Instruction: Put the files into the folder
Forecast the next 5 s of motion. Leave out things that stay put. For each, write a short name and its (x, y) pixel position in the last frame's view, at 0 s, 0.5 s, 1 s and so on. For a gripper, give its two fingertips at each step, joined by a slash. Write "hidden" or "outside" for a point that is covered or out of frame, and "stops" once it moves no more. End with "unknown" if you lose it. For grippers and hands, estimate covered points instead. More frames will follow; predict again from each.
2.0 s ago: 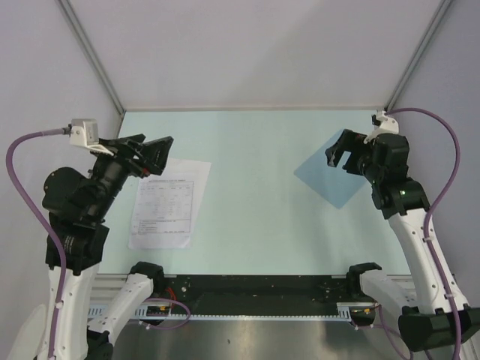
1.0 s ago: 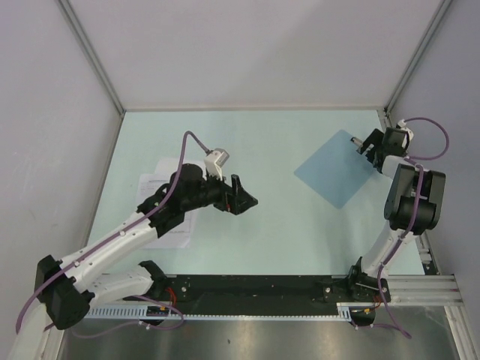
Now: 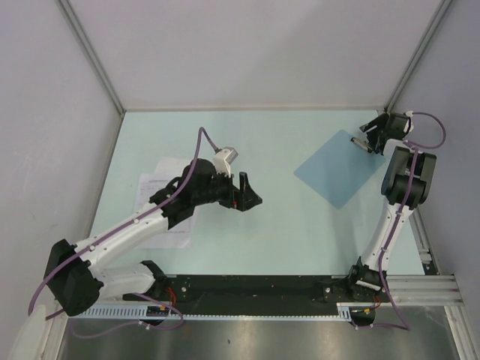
blue clipboard folder: (340, 169) (300, 195) (283, 206) (278, 208) (263, 212) (263, 212) (263, 212) (266, 211) (272, 207) stops
robot's left gripper: (243, 193)/(261, 199) (241, 188)/(262, 193) (249, 205)/(268, 207) (247, 205)/(265, 208) (246, 198)/(266, 201) (246, 206)/(265, 208) (252, 202)/(270, 204) (248, 198)/(267, 200) (175, 188)/(195, 176) (161, 214)/(174, 194) (161, 220)/(172, 199)
robot's right gripper: (361, 128)/(369, 142) (310, 169)/(326, 184) (315, 181)/(336, 189) (304, 190)/(325, 197) (299, 196)/(323, 201) (298, 202)/(309, 201) (297, 201)/(306, 201) (302, 201)/(309, 201) (280, 185)/(303, 183) (197, 192)/(211, 191) (183, 202)/(193, 202)

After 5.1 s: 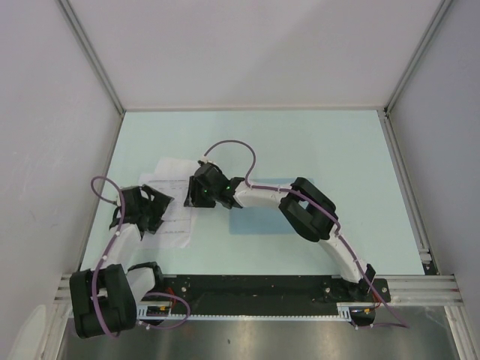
printed paper sheet: (164, 211) (164, 211) (165, 210) (166, 209) (166, 209) (166, 208) (165, 207) (165, 206) (184, 200) (241, 192) (256, 211)
robot's left gripper: (161, 220)/(171, 199) (162, 220)/(171, 198) (159, 215)/(171, 195) (151, 208)/(160, 186) (154, 214)/(162, 192) (154, 213)/(162, 191) (155, 212)/(163, 190) (156, 211)/(164, 190) (148, 178)/(164, 161) (203, 184)/(224, 178) (209, 206)/(231, 202)
robot's right gripper: (186, 205)/(196, 205) (182, 205)/(192, 207) (177, 206)/(191, 205) (185, 180)/(202, 174) (181, 171)/(194, 167) (178, 179)/(190, 175) (178, 182)/(190, 183) (179, 191)/(184, 194) (193, 181)/(193, 181) (267, 194)/(267, 194) (259, 219)/(274, 230)

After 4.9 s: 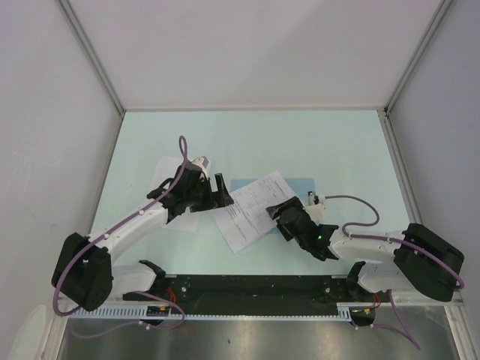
printed paper sheet: (256, 211) (255, 213) (256, 213) (258, 209) (259, 206) (261, 205) (265, 204) stops
robot's left gripper: (210, 205)/(232, 201) (206, 205)/(228, 202) (203, 207)/(222, 203) (208, 202)/(214, 201) (214, 186)/(214, 186) (220, 182)/(220, 182) (225, 178)/(225, 178) (228, 179)/(228, 179) (227, 180)/(227, 180) (216, 176)/(231, 176) (263, 186)/(276, 188)
robot's right gripper: (268, 209)/(277, 222) (261, 239)/(283, 233) (295, 186)/(307, 188) (296, 195)/(307, 197) (297, 205)/(306, 206) (299, 219)/(306, 219) (303, 219)/(309, 220) (304, 220)/(310, 221) (305, 223)/(310, 225) (302, 215)/(324, 221) (317, 195)/(325, 197)

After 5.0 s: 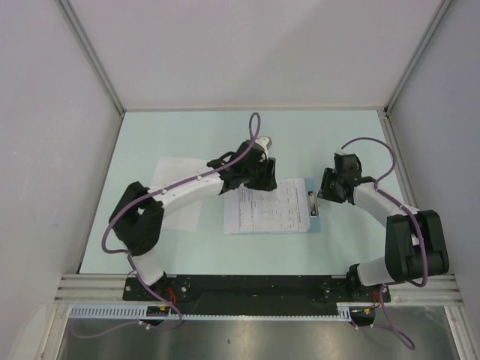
blue clipboard folder: (274, 206) (273, 206) (272, 206) (270, 206) (268, 203) (267, 203) stops
robot's left gripper: (262, 182)/(275, 184) (263, 193)/(275, 195) (261, 197)/(273, 199) (259, 200)/(272, 202) (258, 195)/(269, 196) (256, 194)/(267, 194) (263, 192)/(274, 193) (265, 192)/(277, 193) (263, 193)/(276, 194) (255, 197)/(269, 199) (255, 198)/(269, 200)
robot's right gripper: (318, 195)/(326, 197) (309, 199)/(317, 199) (306, 202)/(317, 202) (306, 203)/(314, 203) (304, 201)/(310, 201) (304, 199)/(310, 201) (303, 197)/(308, 199) (304, 200)/(309, 202) (308, 203)/(308, 203) (303, 201)/(311, 204) (299, 202)/(310, 205)

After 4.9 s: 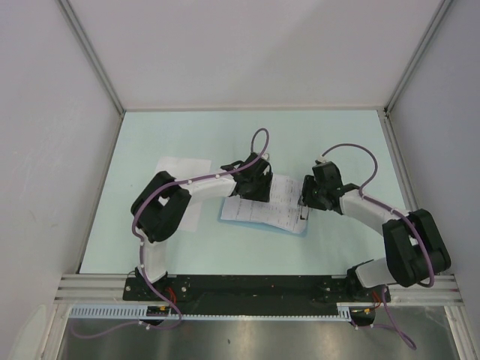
robot's left gripper: (255, 197)/(269, 199) (255, 198)/(268, 200) (253, 196)/(267, 198) (249, 192)/(262, 192) (247, 192)/(260, 192) (243, 194)/(260, 195) (245, 185)/(261, 186) (243, 190)/(257, 191) stops
robot's right gripper: (299, 202)/(310, 204) (301, 205)/(309, 206) (301, 204)/(307, 205) (301, 200)/(307, 202) (303, 202)/(303, 202) (298, 196)/(308, 199) (296, 204)/(305, 206) (293, 202)/(302, 204) stops

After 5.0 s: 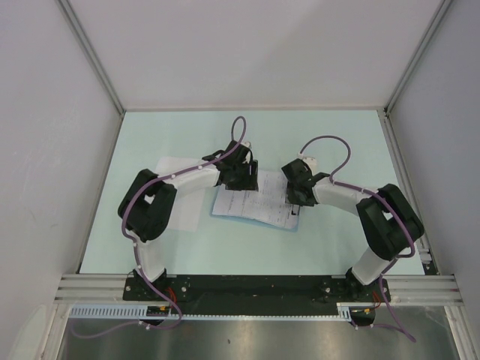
robot's left gripper: (241, 188)/(257, 189) (241, 188)/(257, 188) (241, 188)/(257, 189) (241, 189)/(257, 189) (241, 191)/(257, 190) (238, 191)/(254, 190) (235, 189)/(251, 188) (234, 191)/(253, 190) (230, 176)/(251, 178) (213, 173)/(228, 174) (220, 171)/(228, 172)

